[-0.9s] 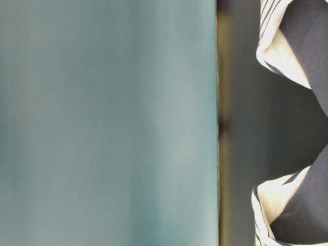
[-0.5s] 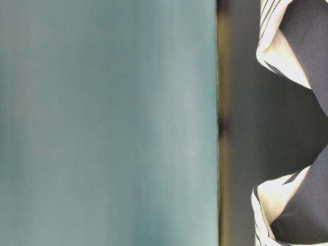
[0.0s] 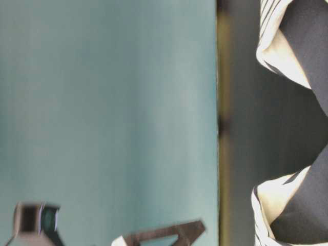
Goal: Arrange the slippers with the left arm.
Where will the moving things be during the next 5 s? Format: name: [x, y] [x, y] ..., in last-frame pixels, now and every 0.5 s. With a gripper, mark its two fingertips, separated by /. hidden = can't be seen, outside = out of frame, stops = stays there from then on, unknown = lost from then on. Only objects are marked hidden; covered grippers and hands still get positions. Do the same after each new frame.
navy slipper with striped strap: [296, 209] [296, 209] [297, 210] [293, 209] [282, 193] [277, 182] [283, 179] [290, 176] stops
black robot gripper: [203, 224]/[211, 245] [258, 213]/[246, 229] [271, 219]/[264, 226] [264, 211]/[261, 212] [251, 182]/[248, 184] [250, 165]/[243, 166] [265, 168]/[247, 166] [280, 170]/[251, 165] [278, 126]/[243, 117] [265, 49]/[225, 34] [273, 19]/[249, 12]

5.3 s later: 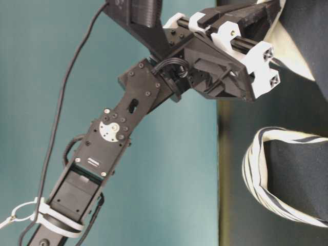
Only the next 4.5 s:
navy slipper with striped strap: [299, 37] [228, 34] [229, 72] [263, 84] [283, 85] [288, 84] [289, 82] stops
black robot gripper: [280, 5]/[268, 3] [218, 16]/[215, 15] [217, 73]/[215, 74] [244, 89]/[241, 90] [260, 89]/[256, 91] [256, 81]/[249, 87] [247, 71]/[236, 83] [203, 103]/[194, 97] [177, 168]/[158, 157] [156, 205]/[141, 188]

